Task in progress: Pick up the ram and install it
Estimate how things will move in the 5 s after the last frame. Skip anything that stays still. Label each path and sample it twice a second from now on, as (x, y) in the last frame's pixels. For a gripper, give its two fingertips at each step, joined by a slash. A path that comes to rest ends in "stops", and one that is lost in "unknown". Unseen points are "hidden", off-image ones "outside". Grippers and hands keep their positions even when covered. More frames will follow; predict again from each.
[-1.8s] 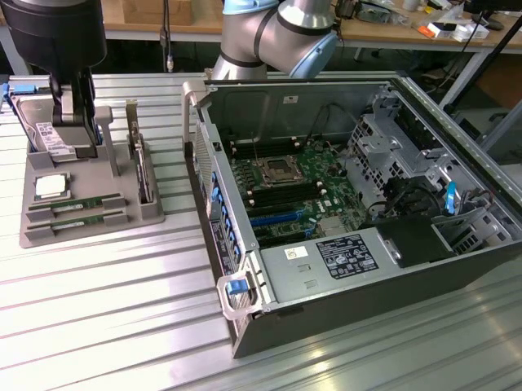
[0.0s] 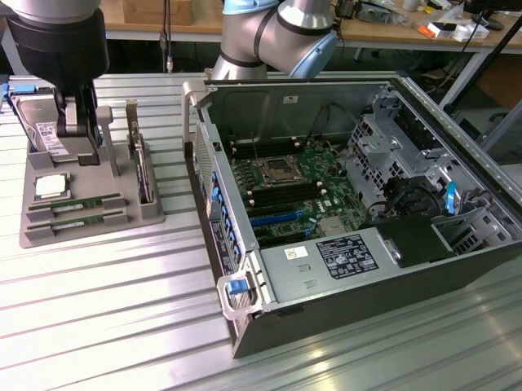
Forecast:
gripper: (91, 147)/(91, 162) (92, 149)/(92, 164) (93, 152)/(93, 167) (93, 154)/(93, 169) (94, 157)/(94, 171) (94, 158)/(95, 173) (95, 160)/(95, 175) (95, 161)/(96, 176) (96, 163)/(96, 178) stops

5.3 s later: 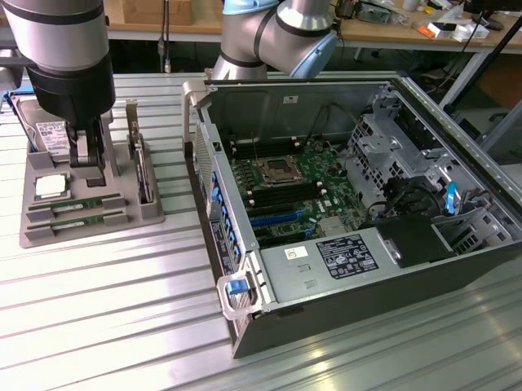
gripper: (97, 169)/(98, 183) (94, 171)/(94, 186) (87, 174)/(88, 189) (88, 176)/(88, 191) (88, 178)/(89, 193) (89, 180)/(89, 195) (89, 182)/(90, 197) (90, 184)/(90, 199) (90, 186)/(91, 200) stops

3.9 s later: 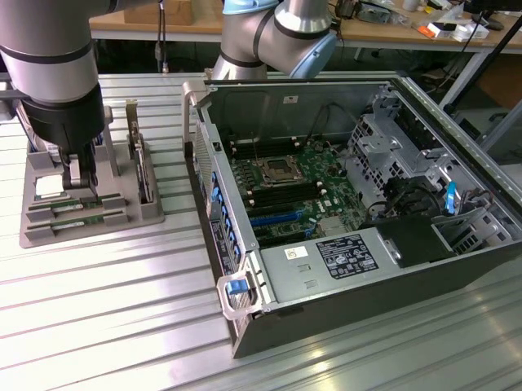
gripper: (90, 186)/(91, 200) (90, 187)/(91, 201) (91, 188)/(92, 203) (91, 191)/(92, 206) (92, 193)/(92, 208) (88, 197)/(89, 211) (86, 202)/(87, 216) (83, 205)/(84, 219) (82, 209)/(83, 223) (82, 212)/(83, 221) (82, 216)/(82, 217)

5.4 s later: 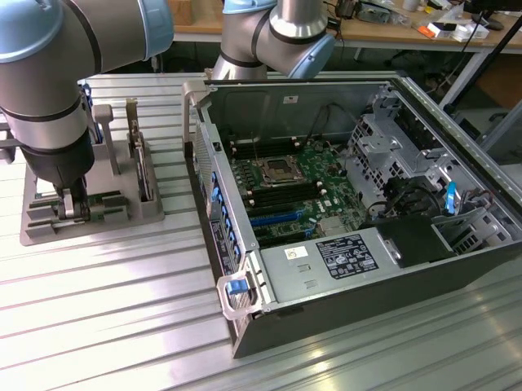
green RAM stick: (76, 219) (74, 214) (72, 209) (70, 204) (66, 197) (62, 189) (57, 180) (54, 171) (50, 162) (46, 153) (42, 142)
gripper: (82, 216)/(82, 217) (82, 214)/(82, 215) (79, 208)/(79, 209) (76, 201)/(76, 203) (73, 193)/(73, 194) (69, 184)/(69, 185) (65, 175)/(65, 176) (60, 164)/(60, 165) (57, 156)/(57, 158) (52, 146)/(52, 147) (48, 135)/(48, 137)

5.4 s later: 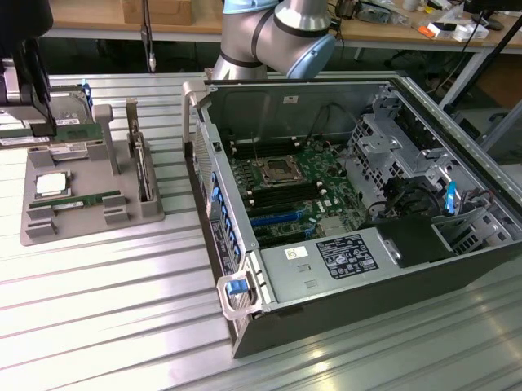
green RAM stick: (40, 136) (38, 129) (33, 120) (29, 110) (25, 99) (21, 87) (17, 76) (13, 65) hidden hidden hidden
gripper: (45, 130)/(45, 131) (42, 122)/(42, 123) (38, 113)/(38, 115) (34, 103)/(34, 104) (29, 92)/(29, 93) (25, 83)/(25, 84) (20, 69)/(20, 71) (16, 60)/(16, 61) (8, 41)/(8, 42) outside outside

